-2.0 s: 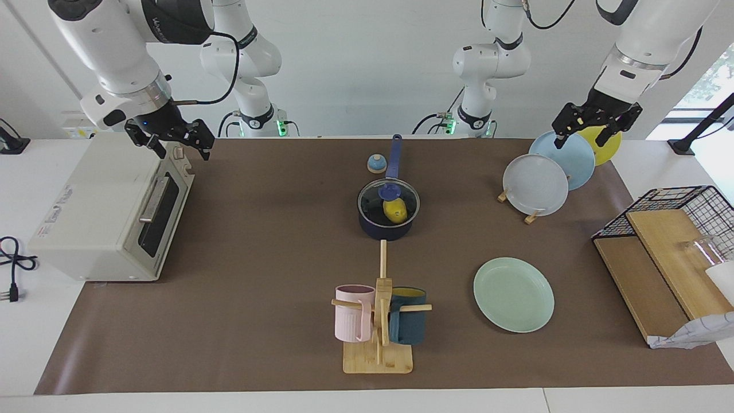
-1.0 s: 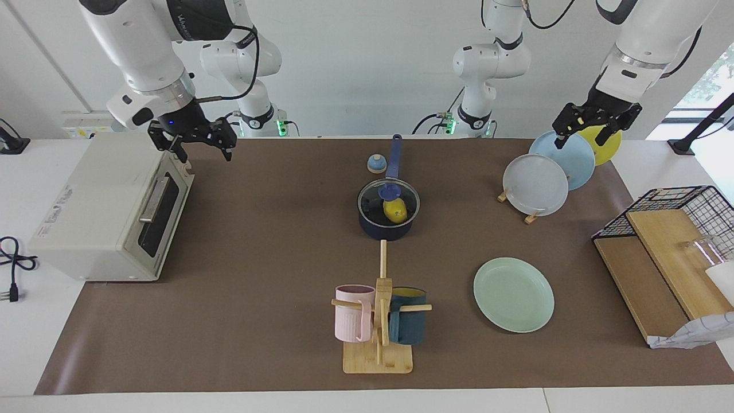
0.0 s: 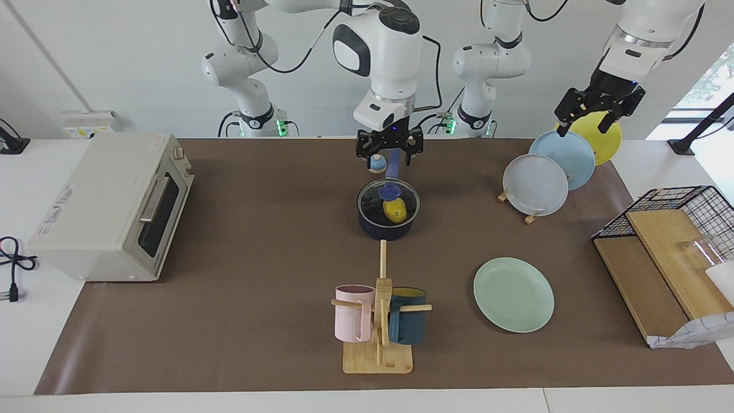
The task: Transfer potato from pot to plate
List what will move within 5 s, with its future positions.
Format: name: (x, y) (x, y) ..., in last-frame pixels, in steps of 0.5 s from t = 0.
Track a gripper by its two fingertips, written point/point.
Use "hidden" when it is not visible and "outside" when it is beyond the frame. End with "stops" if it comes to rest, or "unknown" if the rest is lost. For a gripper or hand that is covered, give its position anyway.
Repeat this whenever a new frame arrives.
glass lid with blue knob: (389, 202) (389, 202) (389, 202) (389, 202) (388, 202) (387, 202) (330, 209) (255, 223) (236, 237) (236, 245) (235, 253)
robot's left gripper: (564, 133)/(603, 129) (562, 134)/(600, 130) (566, 137)/(594, 132) (578, 138)/(579, 138) (565, 138)/(592, 134) (562, 136)/(599, 131) (574, 139)/(579, 139) (522, 149)/(540, 147) (412, 174)/(445, 171) (382, 198)/(412, 193) (381, 205)/(410, 199)
robot's right gripper: (370, 167)/(405, 165) (384, 195)/(416, 192) (378, 198)/(410, 196) (374, 195)/(405, 193) (377, 196)/(400, 194) (376, 195)/(398, 193) (315, 200)/(340, 197) (238, 217)/(263, 212) (221, 232)/(245, 226) (218, 241)/(241, 235) (220, 248)/(243, 243)

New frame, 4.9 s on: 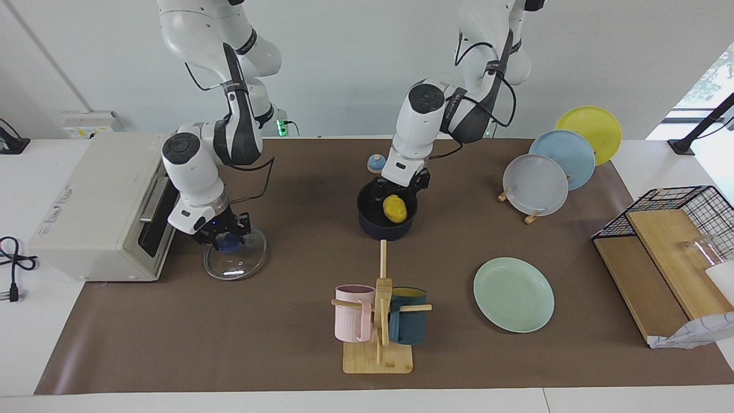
yellow potato: (395, 209) (395, 209) (395, 209) (394, 210) (393, 212) (393, 211) (392, 211) (390, 210) (389, 210) (407, 196) (477, 229)
robot's left gripper: (381, 204)/(410, 197) (379, 212)/(407, 205) (374, 216)/(401, 207) (374, 217)/(401, 208) (372, 219)/(399, 211) (374, 217)/(401, 208) (375, 214)/(403, 206) (373, 212)/(399, 206) (377, 212)/(395, 208) (389, 200)/(409, 195) (479, 209)/(502, 206)
robot's right gripper: (219, 248)/(242, 243) (218, 251)/(241, 245) (211, 252)/(244, 244) (195, 222)/(233, 218) (175, 163)/(216, 160) (166, 161)/(207, 161) (170, 164)/(211, 164) (166, 163)/(207, 162) stops

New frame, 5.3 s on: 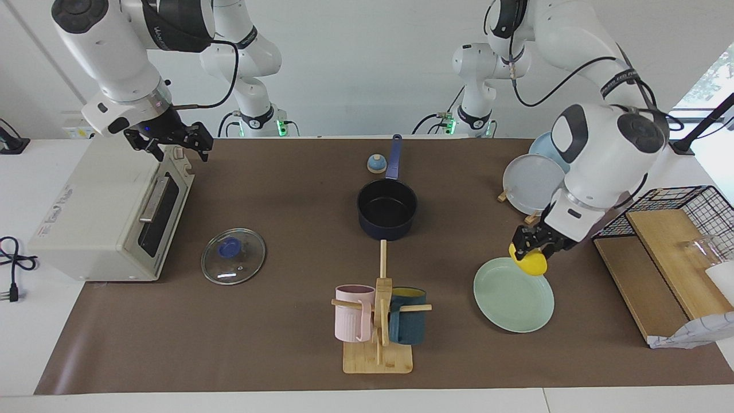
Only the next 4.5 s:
yellow potato: (529, 258) (531, 302) (523, 299) (519, 299) (505, 303) stops
robot's left gripper: (520, 256)/(543, 255) (523, 300)/(545, 301) (514, 299)/(536, 300) (509, 295)/(537, 297) (541, 261)/(580, 262) (569, 167)/(610, 167) (551, 128)/(590, 129) (547, 132)/(586, 132) (549, 133)/(589, 133) (550, 138)/(590, 138)

